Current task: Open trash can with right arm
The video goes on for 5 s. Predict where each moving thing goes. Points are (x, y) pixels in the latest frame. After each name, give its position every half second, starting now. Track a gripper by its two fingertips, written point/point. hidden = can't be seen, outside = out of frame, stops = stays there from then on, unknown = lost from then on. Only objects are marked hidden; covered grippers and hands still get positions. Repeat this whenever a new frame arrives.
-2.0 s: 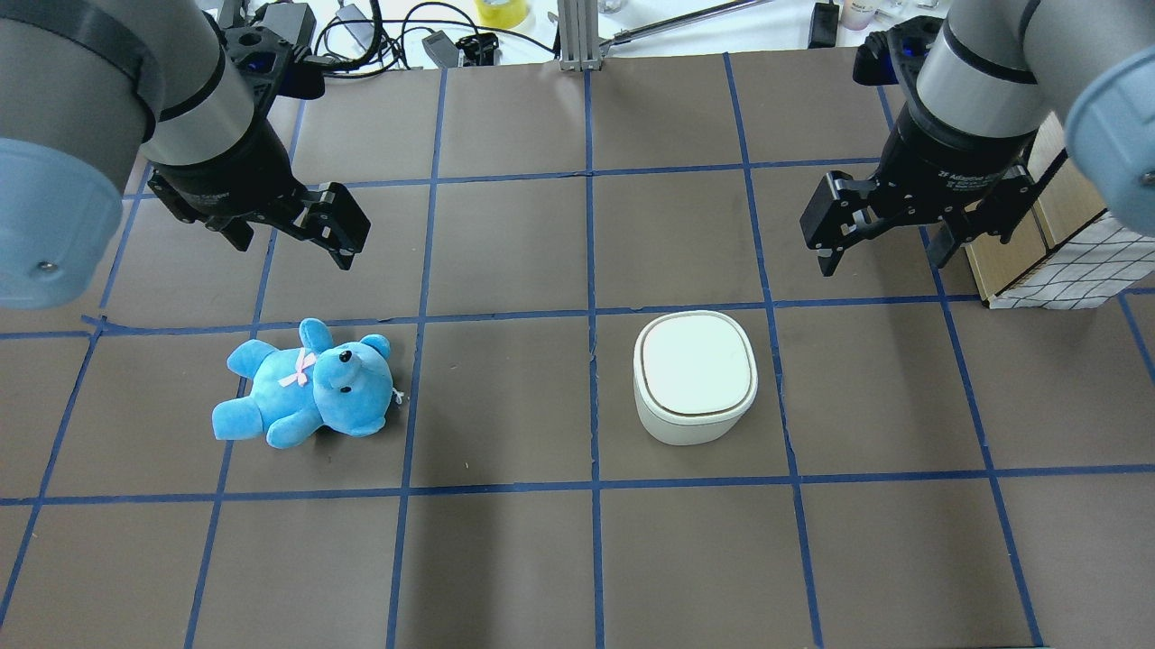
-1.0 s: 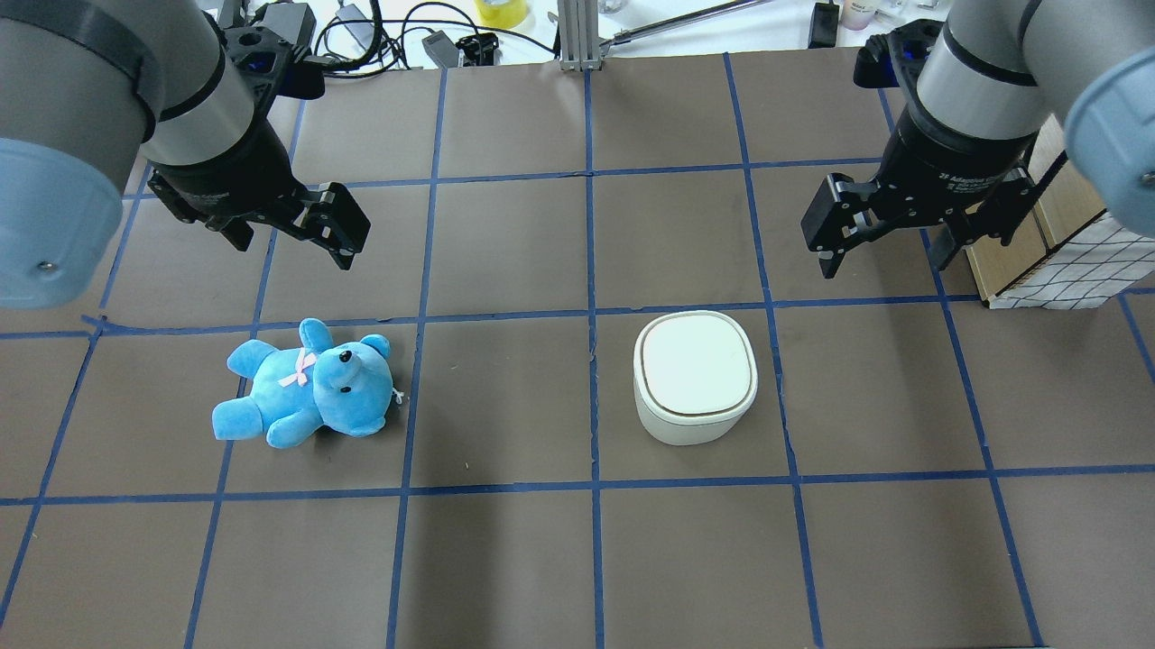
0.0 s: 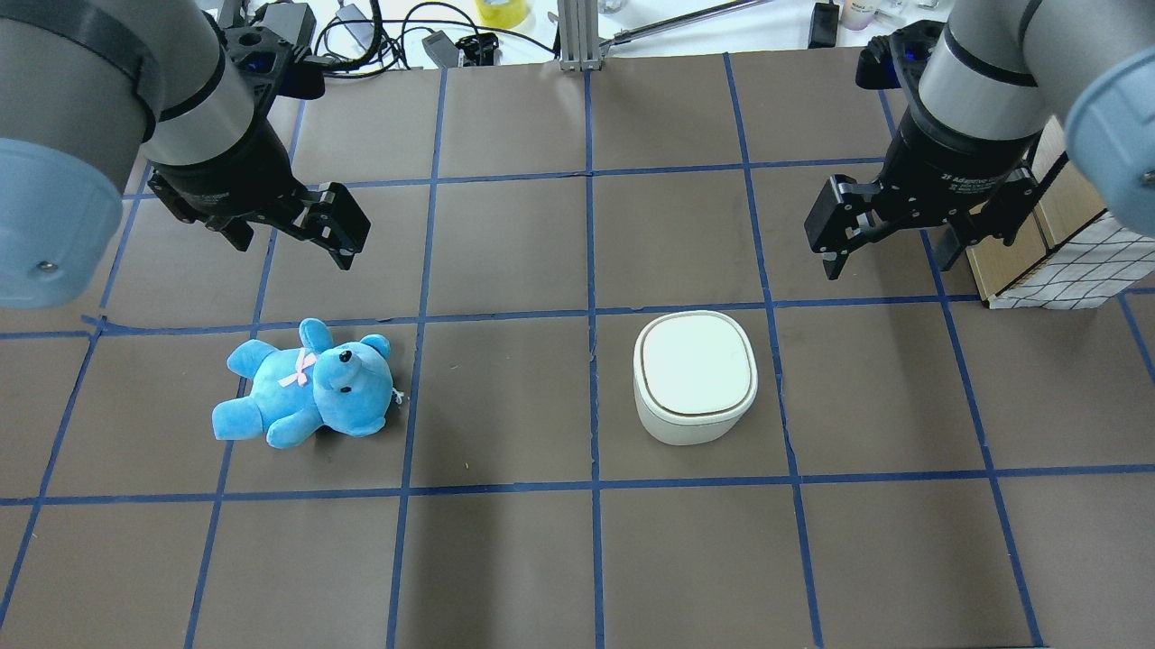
robot's right gripper: (834, 272)/(937, 265) (832, 273)/(935, 266) (832, 274)/(934, 267) (831, 274)/(934, 267) (829, 277)/(931, 270) (828, 276)/(929, 271) (840, 283)/(898, 281) (844, 298)/(845, 298) (800, 295)/(800, 295) (760, 313)/(761, 313) (749, 331)/(749, 331)

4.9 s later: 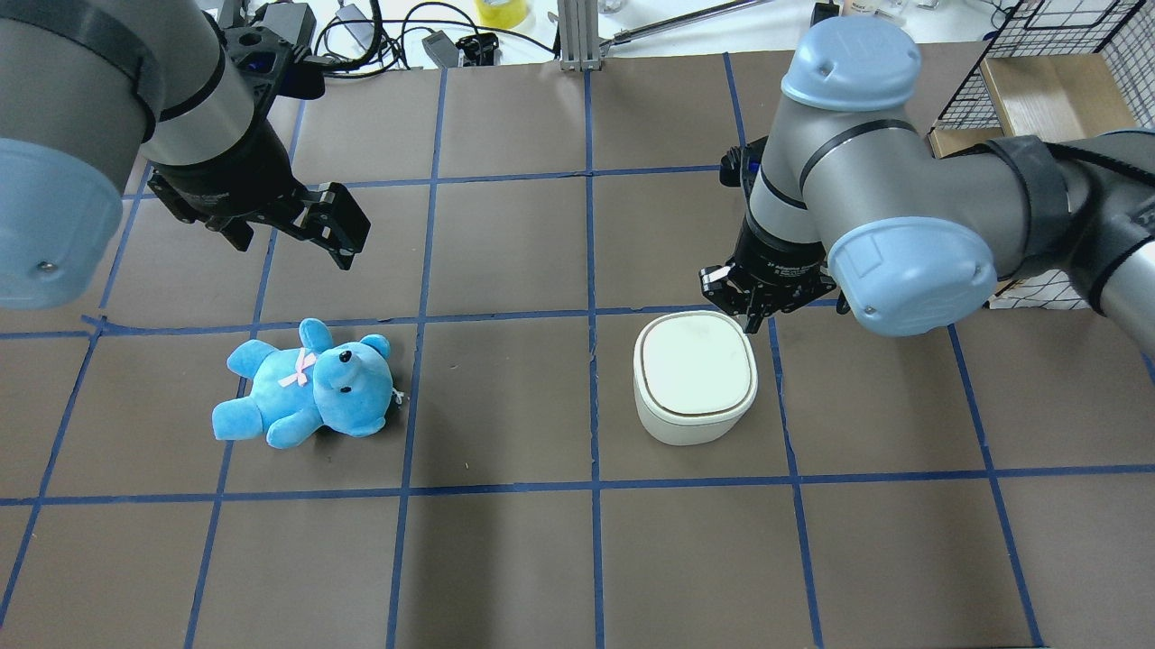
robot's right gripper: (750, 327)/(751, 327) (745, 338)/(746, 338) (744, 343)/(745, 343) (743, 344)/(743, 344) (738, 344)/(738, 344) (738, 347)/(738, 347) (737, 324)/(738, 324) (731, 281)/(778, 280) (757, 247)/(850, 244) (798, 246)/(898, 247) (807, 258)/(912, 260)

